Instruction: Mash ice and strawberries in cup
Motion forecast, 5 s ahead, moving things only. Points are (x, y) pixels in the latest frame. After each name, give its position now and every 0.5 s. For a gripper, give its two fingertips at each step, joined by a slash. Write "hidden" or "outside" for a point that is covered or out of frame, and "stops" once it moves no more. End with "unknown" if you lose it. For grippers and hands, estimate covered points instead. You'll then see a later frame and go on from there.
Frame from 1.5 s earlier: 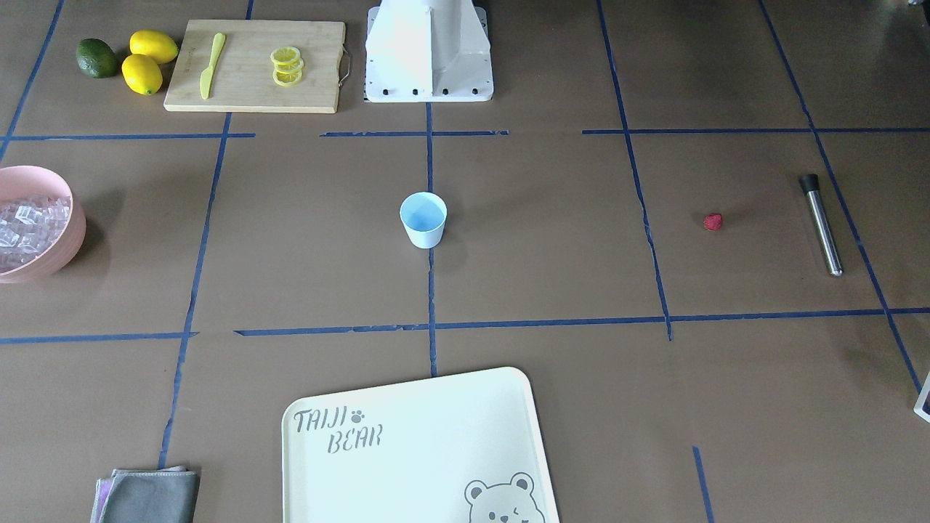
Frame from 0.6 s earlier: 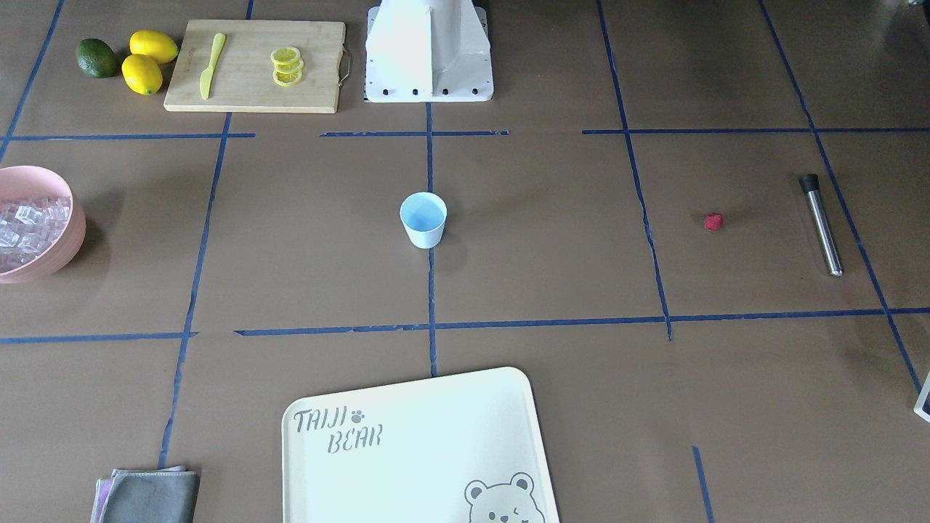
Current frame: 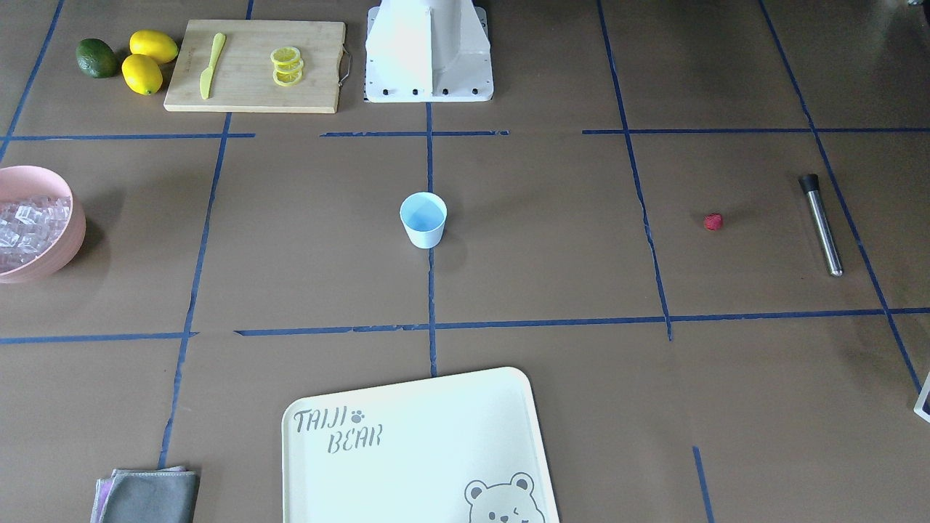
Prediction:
clear ice cube: (29, 215) (29, 215) (29, 215) (31, 215) (34, 216) (37, 216) (50, 202) (128, 195) (248, 198) (367, 201) (425, 210)
robot's right gripper: outside outside (27, 207)/outside (44, 204)/outside (50, 216)/(8, 200) (47, 217)/(20, 207) (48, 206)/(36, 202) (130, 185)/(119, 184) (320, 176)/(309, 173) (419, 201)/(408, 198) (428, 205)/(415, 201)

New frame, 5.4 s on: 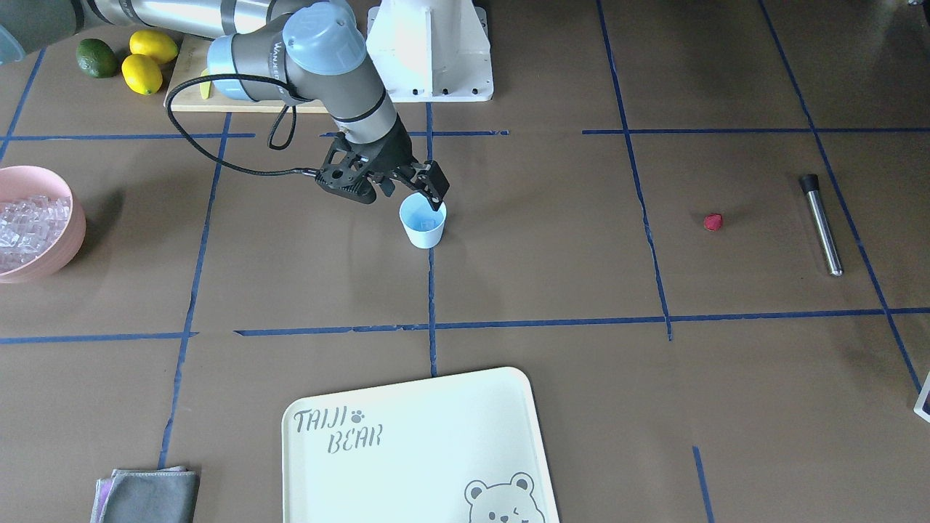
clear ice cube: (15, 221) (15, 221) (15, 221) (15, 221) (15, 221) (15, 221) (15, 221) (15, 213) (45, 206) (200, 201) (355, 197)
robot's right gripper: (431, 205)/(389, 192) (273, 209)/(226, 199) (101, 205)/(45, 207) (32, 205)/outside (22, 207)/outside (22, 211)/outside (22, 217)/outside (14, 218)/outside (67, 184)/(54, 187) (242, 178)/(230, 178) (402, 192)/(390, 190)

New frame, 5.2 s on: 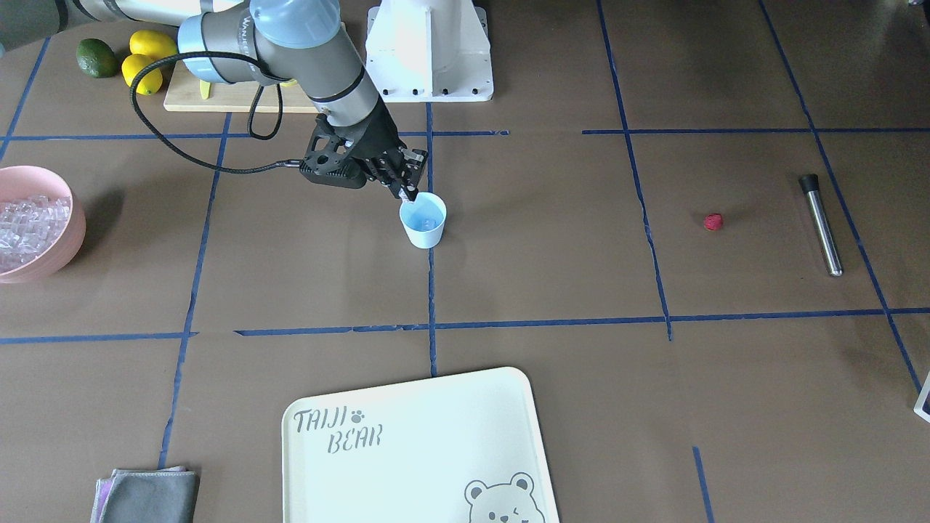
clear ice cube: (405, 196) (416, 214) (423, 227) stops
clear ice cube: (25, 230) (25, 230) (25, 230) (25, 230) (25, 230) (25, 230) (25, 230) (25, 228) (27, 221) (29, 214) (65, 200)
robot's right gripper: (414, 196)/(403, 194) (422, 199)/(410, 197) (437, 201)/(401, 195) (301, 200)/(257, 194) (102, 197)/(46, 198) (43, 209)/outside (36, 220)/outside (37, 233)/outside (35, 237)/outside (24, 236)/(9, 236) (58, 194)/(44, 195)

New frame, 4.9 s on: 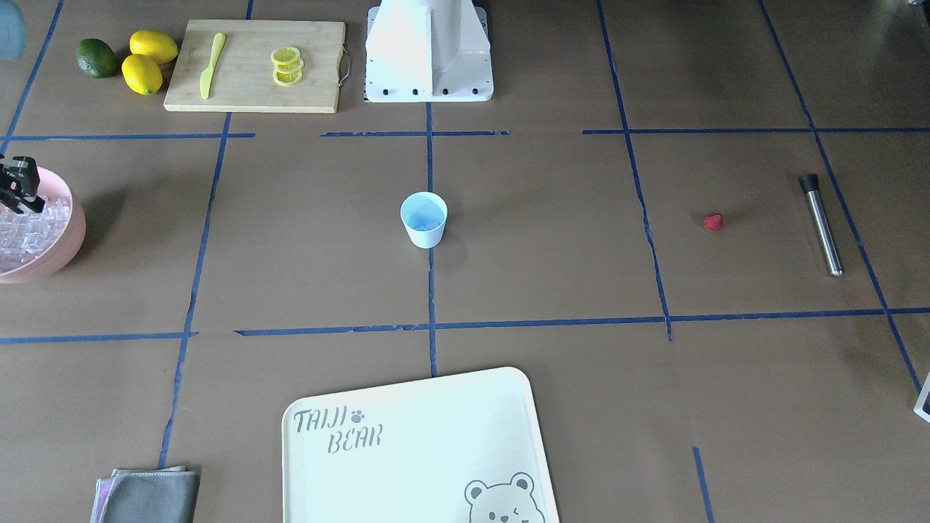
clear ice cube: (31, 209) (177, 171) (279, 164) (350, 178) (416, 193) (426, 223) stops
robot's left gripper: outside outside outside outside outside outside (876, 157)/(830, 152) (777, 189)/(731, 189) (742, 214)/(698, 216) (736, 219)/(692, 222) (729, 224)/(685, 227)
robot's right gripper: (43, 208)/(28, 209) (160, 166)/(148, 166) (353, 161)/(341, 161) (419, 179)/(408, 178) (424, 197)/(412, 195) (430, 196)/(390, 191) (295, 200)/(248, 190) (130, 195)/(78, 189) (26, 191)/outside (15, 194)/outside (14, 197)/outside

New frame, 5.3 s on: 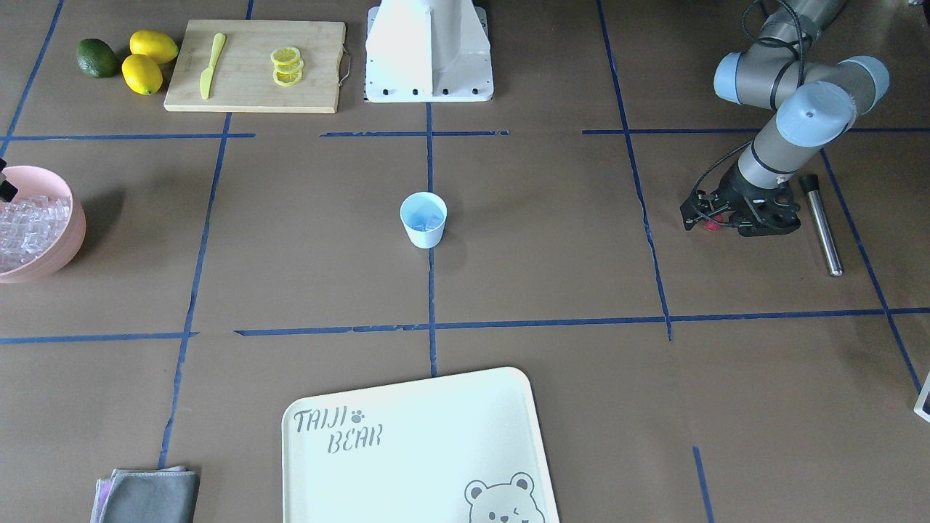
red strawberry: (712, 222) (709, 224) (618, 212) (515, 200) (447, 197) (437, 210) (427, 223) stops
robot's left gripper: (728, 224)/(687, 227) (710, 227)/(694, 229) (635, 232)/(621, 235) (488, 204)/(472, 206) (440, 193)/(423, 194) (438, 197)/(421, 198) (453, 194)/(413, 196) (536, 176)/(495, 176) (706, 188)/(663, 183) (830, 218)/(786, 214) (856, 238)/(816, 240)

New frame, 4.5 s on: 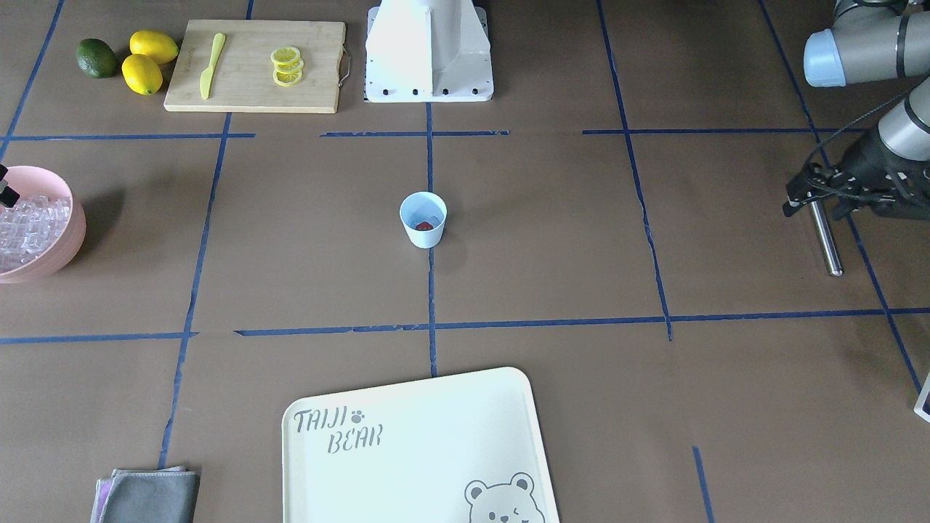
steel muddler with black tip: (821, 224) (821, 224) (821, 224) (821, 224) (821, 224) (821, 224) (821, 224) (819, 224) (798, 218) (692, 210) (594, 190)
robot's left gripper: (826, 216)/(782, 212) (856, 237)/(815, 239) (858, 242)/(819, 245) (855, 246)/(817, 249) (846, 245)/(811, 247) (840, 242)/(806, 243) (837, 241)/(807, 243) (828, 242)/(811, 243) (800, 238)/(787, 237) (709, 238)/(695, 234) (548, 209)/(533, 198)

